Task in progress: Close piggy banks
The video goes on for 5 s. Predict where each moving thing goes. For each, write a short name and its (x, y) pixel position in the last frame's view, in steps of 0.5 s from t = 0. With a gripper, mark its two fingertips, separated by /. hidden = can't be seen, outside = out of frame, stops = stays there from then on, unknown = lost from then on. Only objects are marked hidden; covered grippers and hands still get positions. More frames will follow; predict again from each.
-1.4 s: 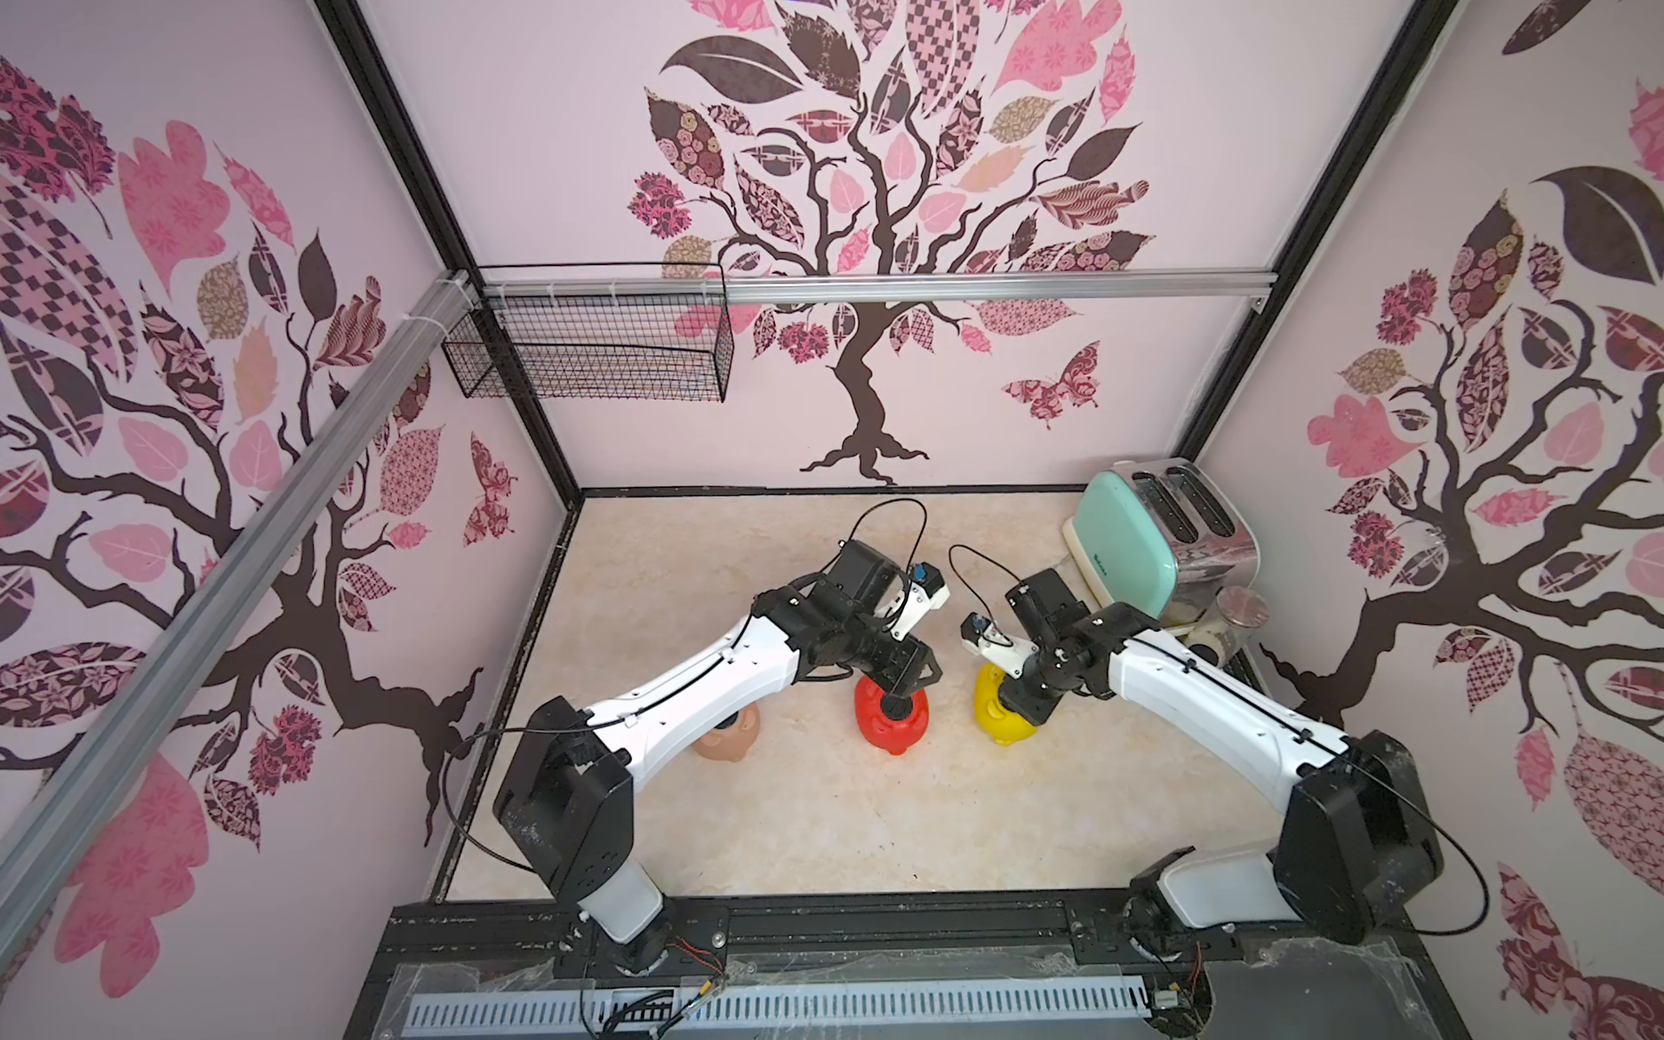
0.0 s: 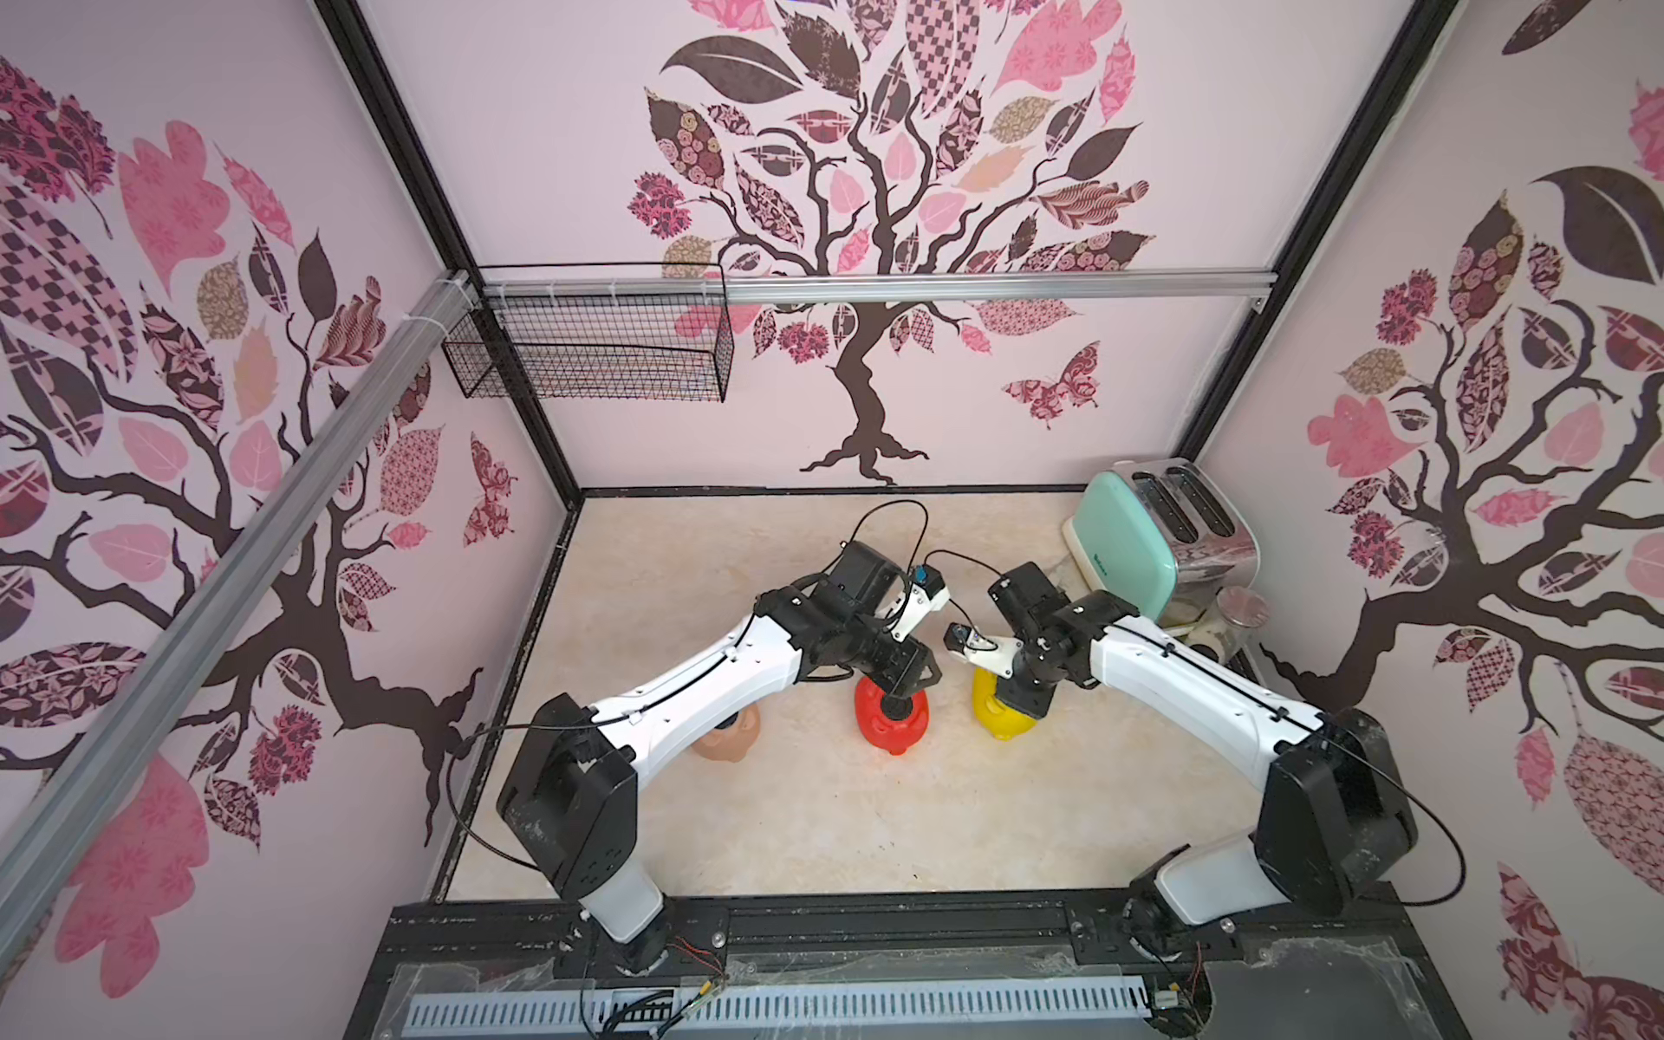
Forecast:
robot's left gripper: (916, 662)/(938, 679) (916, 663)/(938, 680) (916, 663)/(937, 680) (856, 619)/(880, 626) (875, 582)/(896, 579) (937, 605)/(959, 605) (954, 631)/(974, 632) (959, 641)/(978, 643) (971, 647)/(990, 650) stops

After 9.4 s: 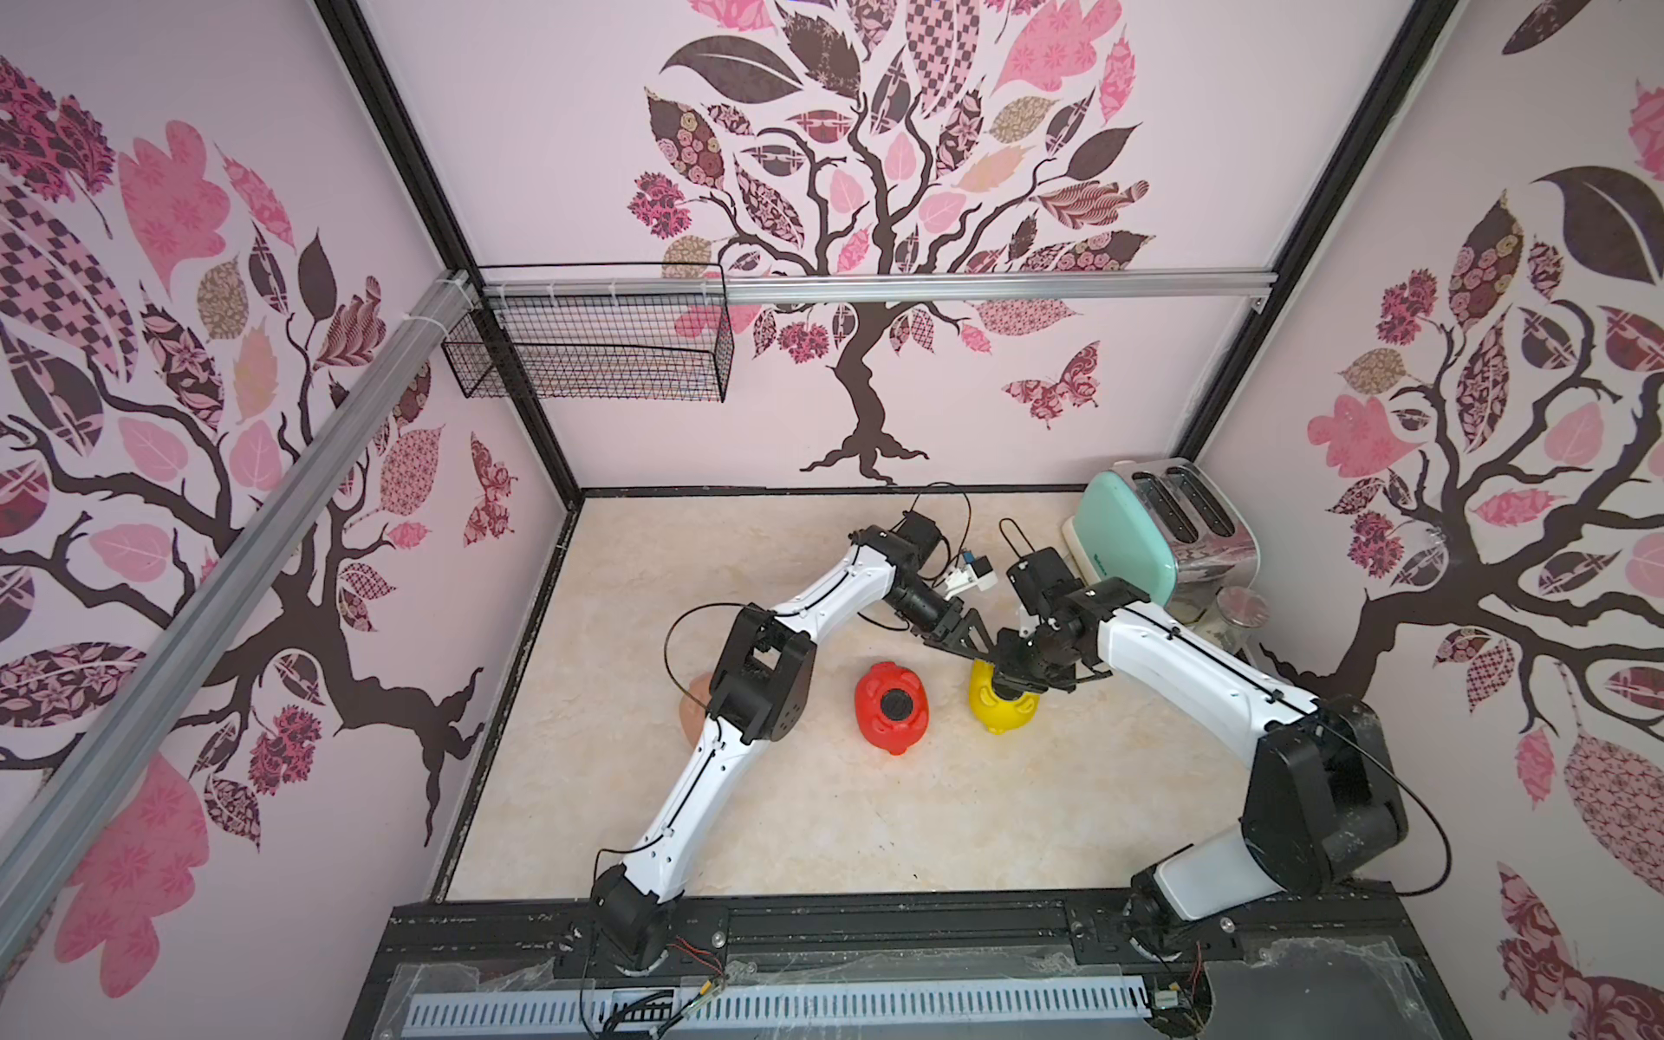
robot's left gripper: (971, 654)/(990, 657) (971, 654)/(990, 657) (971, 654)/(990, 657) (972, 654)/(990, 658) (972, 654)/(990, 658) (972, 654)/(990, 657) (970, 655)/(988, 658) (960, 646)/(982, 651) (953, 628)/(975, 635) (924, 605)/(952, 618) (781, 583)/(830, 600)
robot's right gripper: (1008, 681)/(1009, 681) (1008, 681)/(1009, 681) (1009, 681)/(1010, 681) (1014, 666)/(1017, 667) (1019, 630)/(1037, 634) (1032, 629)/(1097, 626) stops

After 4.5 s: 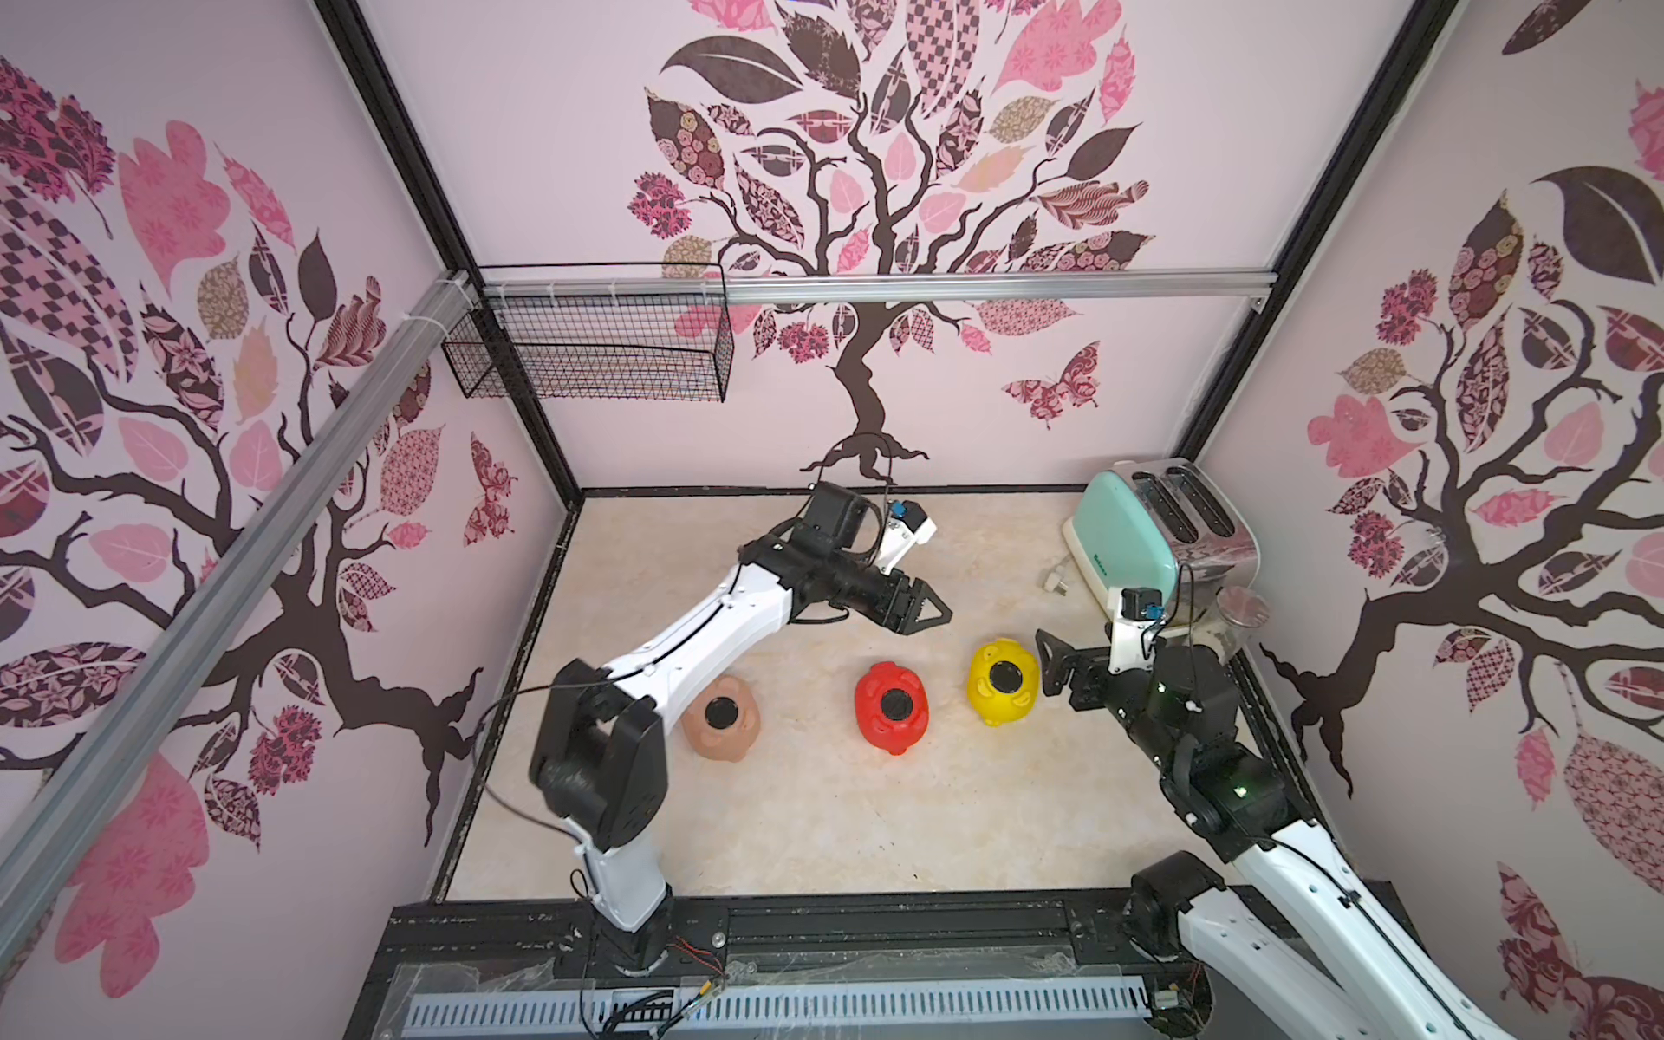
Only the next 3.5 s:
robot's left gripper: (919, 602)/(948, 616) (767, 585)/(818, 600) (630, 673)/(686, 661) (605, 678)/(658, 660) (598, 666)/(640, 649) (624, 620)/(684, 608) stops
robot's right gripper: (1037, 633)/(1104, 626) (1039, 636)/(1105, 632) (1051, 651)/(1118, 656) (1074, 645)/(1142, 657) (1086, 638)/(1151, 655) (1075, 611)/(1138, 625) stops

